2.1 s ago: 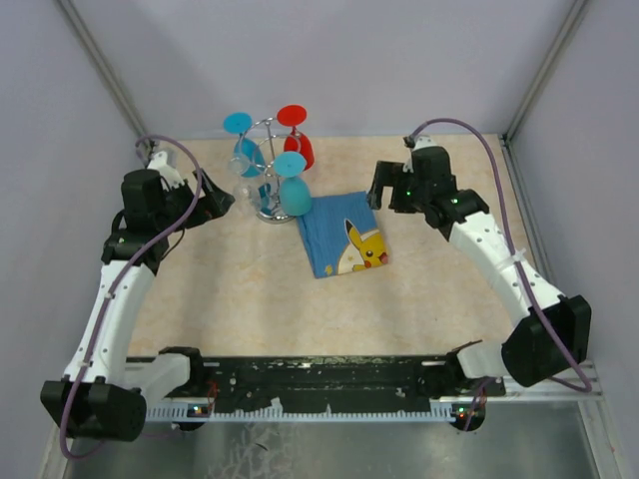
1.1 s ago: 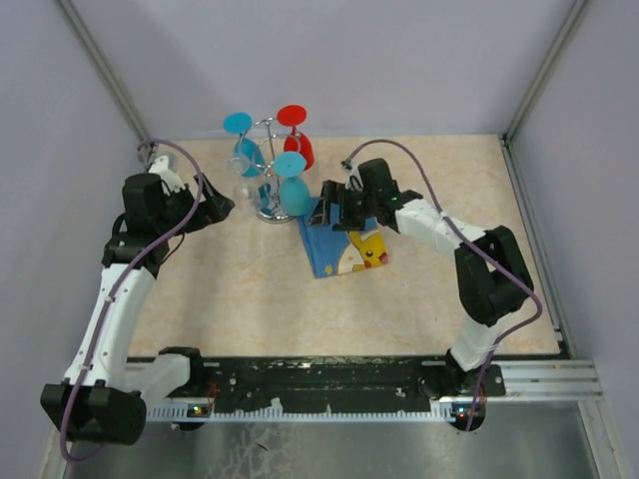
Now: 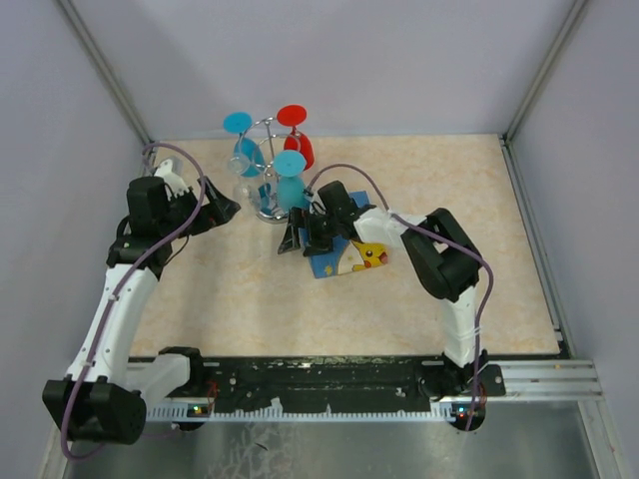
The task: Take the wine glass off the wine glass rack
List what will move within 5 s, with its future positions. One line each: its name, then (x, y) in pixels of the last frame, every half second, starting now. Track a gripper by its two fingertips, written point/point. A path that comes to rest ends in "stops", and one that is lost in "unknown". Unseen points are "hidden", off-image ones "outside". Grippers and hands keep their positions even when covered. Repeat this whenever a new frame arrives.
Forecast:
blue Pikachu cloth: (342, 235) (398, 205) (412, 202) (414, 203) (443, 204) (502, 207) stops
robot's right gripper: (280, 251)/(304, 254) (365, 225)/(392, 237) (364, 218)/(391, 227) (342, 175)/(365, 186) (380, 198)/(404, 211) (414, 195)/(442, 209) (346, 141)/(352, 145) (312, 152)/(316, 156) (303, 160)/(308, 164) (294, 166)/(299, 170) (291, 177)/(295, 180)

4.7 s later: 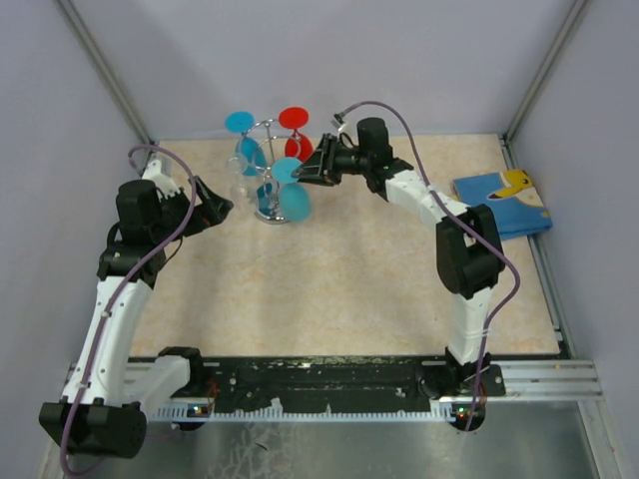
teal wine glass: (292, 191) (292, 187) (294, 184) (307, 180) (327, 190) (417, 173) (464, 153) (458, 129) (453, 127) (451, 136) (449, 141)
robot's left gripper: (203, 214)/(231, 203) (204, 215)/(232, 204) (205, 216)/(232, 205) (205, 216)/(233, 205) (205, 216)/(232, 205) (208, 222)/(235, 212) stops
robot's right gripper: (293, 175)/(297, 178) (292, 176)/(294, 178) (294, 179)/(295, 180) (305, 181)/(305, 181) (322, 197)/(323, 197) (389, 191)/(390, 191) (439, 177)/(439, 177) (437, 155)/(438, 155) (436, 159)/(436, 158) (437, 171)/(437, 170) (435, 175)/(437, 172)

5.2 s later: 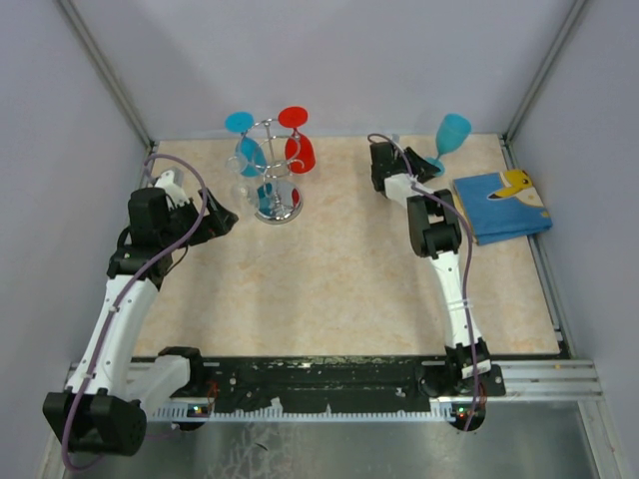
teal wine glass: (448, 142) (438, 143) (431, 146) stops
robot's right gripper: (433, 176)/(437, 171) (421, 178)/(431, 166) (409, 182)/(424, 167) (372, 193)/(372, 193) (361, 151)/(363, 152) (327, 105)/(334, 111) (311, 112)/(317, 118) (300, 112)/(306, 117) (300, 114)/(304, 118) (301, 119)/(302, 120) (307, 124)/(308, 125)

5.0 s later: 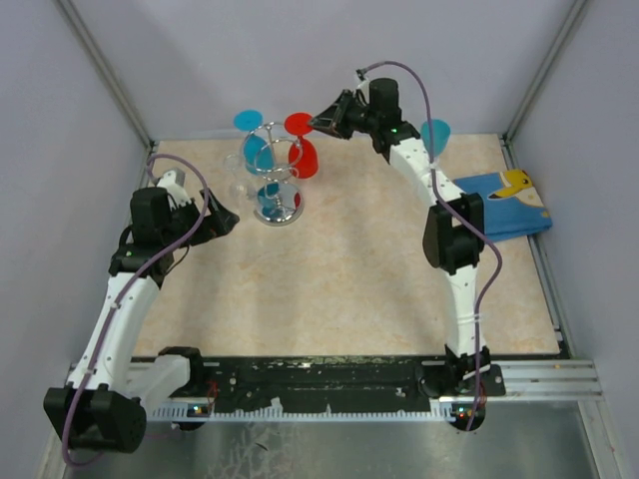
red wine glass: (302, 148) (306, 152) (307, 152) (306, 152) (306, 153) (316, 155) (326, 154) (325, 154) (331, 155) (336, 159) (335, 158)
chrome wine glass rack: (276, 177) (277, 178) (277, 178) (277, 178) (277, 178) (284, 177) (293, 175) stops
blue wine glass: (255, 144) (259, 143) (259, 143) (259, 143) (259, 142) (272, 140) (285, 138) (283, 138) (289, 137) stops
clear wine glass: (241, 182) (240, 180) (240, 180) (240, 180) (240, 179) (249, 176) (259, 173) (257, 175) (260, 171) stops
robot's right gripper: (308, 125)/(309, 126) (308, 125)/(313, 129) (309, 114)/(315, 120) (308, 118)/(314, 123) (309, 125)/(310, 125) (327, 127)/(327, 128) (332, 125)/(336, 130) (335, 128)/(335, 129) (341, 128)/(342, 130) (347, 125)/(348, 125) (346, 122)/(349, 127)

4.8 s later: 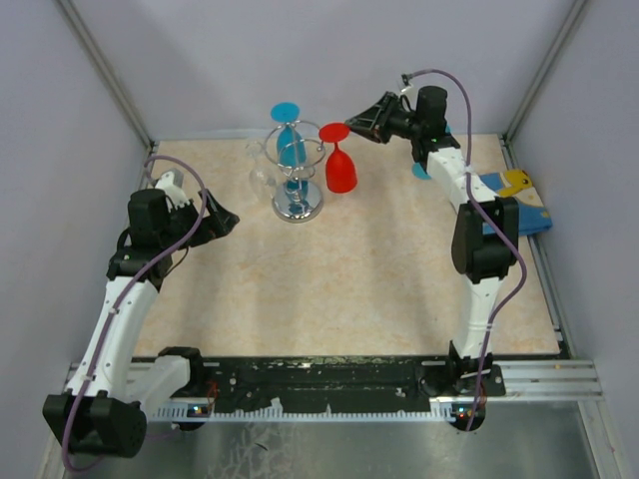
red wine glass: (338, 161) (331, 155) (339, 151) (335, 151) (343, 152) (370, 154) (408, 164) (473, 208) (476, 209) (465, 196) (458, 188)
robot's left gripper: (210, 227)/(237, 217) (211, 227)/(238, 217) (210, 227)/(237, 217) (210, 227)/(237, 217) (210, 227)/(237, 217) (207, 219)/(235, 209) stops
robot's right gripper: (346, 123)/(349, 126) (340, 125)/(343, 129) (334, 123)/(337, 126) (329, 126)/(330, 127) (340, 127)/(340, 128) (370, 126)/(370, 127) (397, 139)/(398, 139) (438, 197)/(439, 197) (441, 209)/(442, 208) (432, 198)/(432, 198) (428, 198)/(429, 198)

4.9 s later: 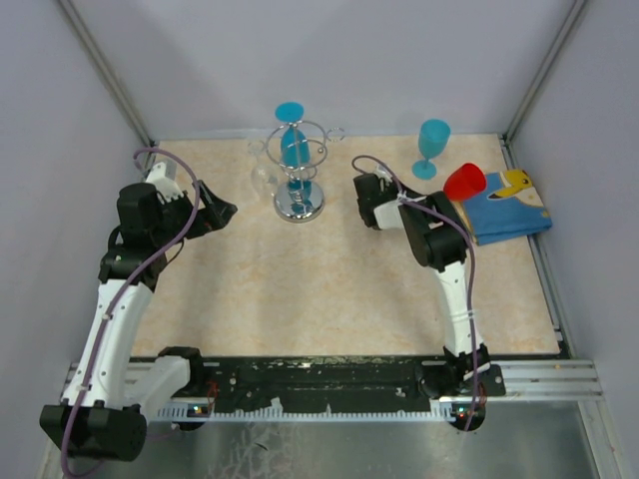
red wine glass: (458, 189) (458, 183) (455, 178) (447, 177) (441, 177) stops
clear wine glass: (263, 171) (263, 171) (263, 171) (263, 171) (263, 171) (263, 171) (263, 171) (263, 171) (263, 171) (255, 171) (244, 171)
robot's left gripper: (207, 215)/(235, 207) (206, 215)/(234, 207) (206, 216)/(234, 207) (206, 216)/(234, 207) (206, 216)/(234, 207) (211, 192)/(232, 183) (225, 167)/(242, 155) (237, 147)/(247, 138) (247, 143)/(253, 137) (250, 144)/(252, 142) (246, 139)/(246, 139)
robot's right gripper: (428, 198)/(428, 198) (433, 192)/(433, 192) (431, 194)/(434, 190) (420, 193)/(430, 183) (401, 198)/(409, 192) (387, 218)/(388, 217) (373, 217)/(382, 215) (375, 209)/(386, 207) (383, 204)/(396, 202) stops

